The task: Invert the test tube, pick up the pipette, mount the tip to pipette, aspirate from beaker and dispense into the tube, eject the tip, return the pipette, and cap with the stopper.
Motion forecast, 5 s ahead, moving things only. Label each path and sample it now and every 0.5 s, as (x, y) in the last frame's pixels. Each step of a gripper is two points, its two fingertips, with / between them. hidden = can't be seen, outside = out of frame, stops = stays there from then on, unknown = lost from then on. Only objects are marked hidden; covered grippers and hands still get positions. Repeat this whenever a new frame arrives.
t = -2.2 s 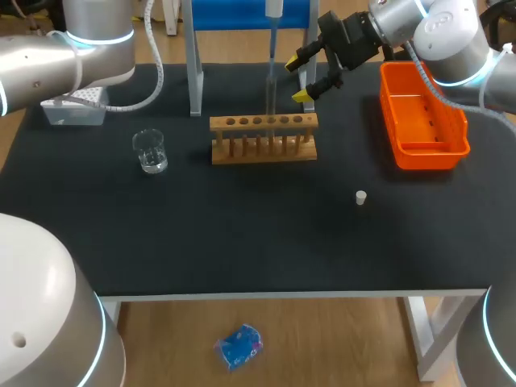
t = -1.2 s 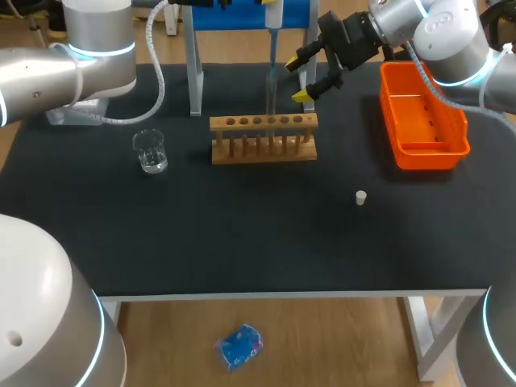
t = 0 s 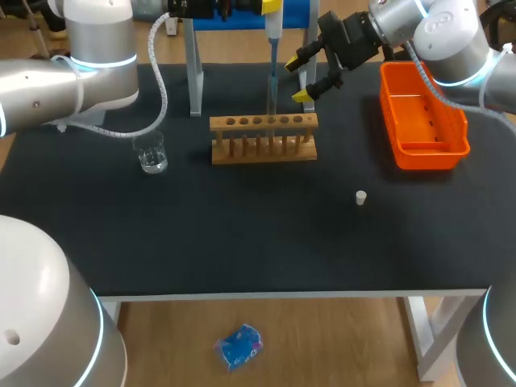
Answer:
robot's right gripper: (291, 100)/(285, 72) (291, 100)/(285, 72) (291, 100)/(285, 72) (291, 100)/(285, 72) (291, 100)/(285, 72) (297, 88)/(291, 61) (328, 34)/(321, 4) outside outside outside outside

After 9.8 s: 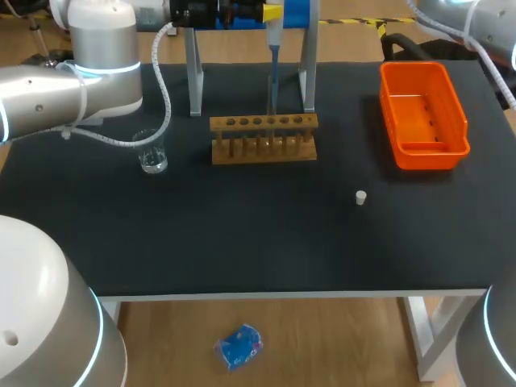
robot's right gripper: outside outside outside (343, 30)/(330, 5) (341, 40)/(330, 14) (316, 80)/(307, 51) (297, 97)/(292, 69) (291, 100)/(286, 73) stops

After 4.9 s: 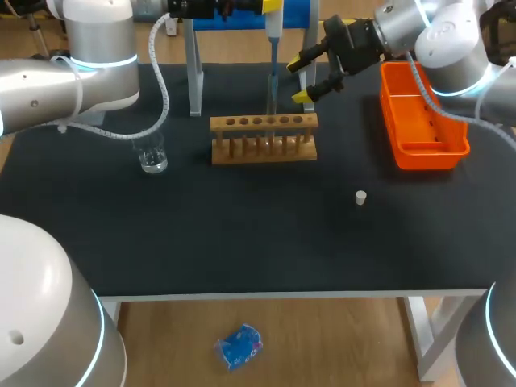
white and blue pipette with tip: (274, 27) (275, 24) (276, 16) (281, 10) (293, 10) (304, 21) (309, 43) (309, 48) (306, 74) (306, 88) (308, 97)
robot's left gripper: outside outside outside outside outside outside (322, 25)/(323, 36) (322, 26)/(323, 37) (316, 56)/(317, 66) (312, 78)/(314, 88) (315, 86)/(317, 95)
robot's right gripper: (291, 100)/(286, 73) (291, 100)/(286, 73) (291, 100)/(286, 73) (291, 100)/(286, 73) (298, 97)/(292, 68) (322, 121)/(312, 89) (326, 143)/(316, 109) (327, 144)/(317, 110) (328, 138)/(319, 105) (318, 137)/(312, 104) (307, 132)/(300, 99)

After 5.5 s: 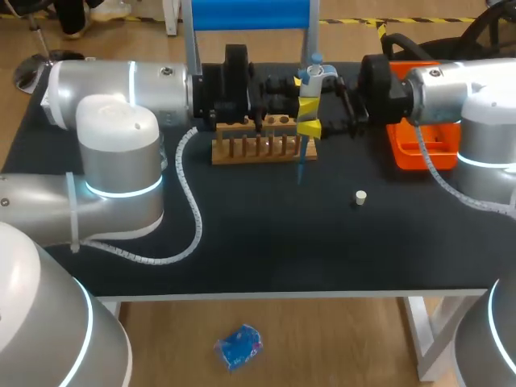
white and blue pipette with tip: (309, 106) (307, 108) (305, 107) (306, 106) (327, 99) (379, 81) (431, 63) (464, 55) (472, 51) stops
robot's left gripper: (317, 90)/(319, 100) (314, 92)/(317, 101) (313, 91)/(315, 100) (312, 90)/(315, 100) (289, 71)/(303, 103) (285, 73)/(300, 107) (285, 73)/(300, 107) (285, 73)/(300, 107) (285, 73)/(300, 107) (282, 63)/(299, 98) (323, 2)/(339, 40)
robot's right gripper: (294, 126)/(286, 95) (293, 120)/(287, 99) (293, 118)/(289, 104) (292, 117)/(290, 108) (298, 114)/(295, 105) (342, 97)/(340, 88) (413, 68)/(414, 60) (457, 59)/(458, 52) (457, 52)/(458, 46) stops

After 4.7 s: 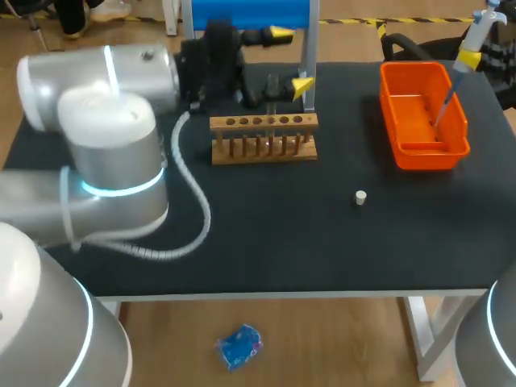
robot's left gripper: (295, 37)/(312, 78) outside/(363, 22) outside/(413, 21) outside/(421, 28) (436, 4)/(443, 15) (455, 5)/(455, 5) (457, 4)/(457, 4) (474, 2)/(474, 2) (484, 2)/(484, 2) (484, 4)/(484, 4) (483, 6)/(483, 6)

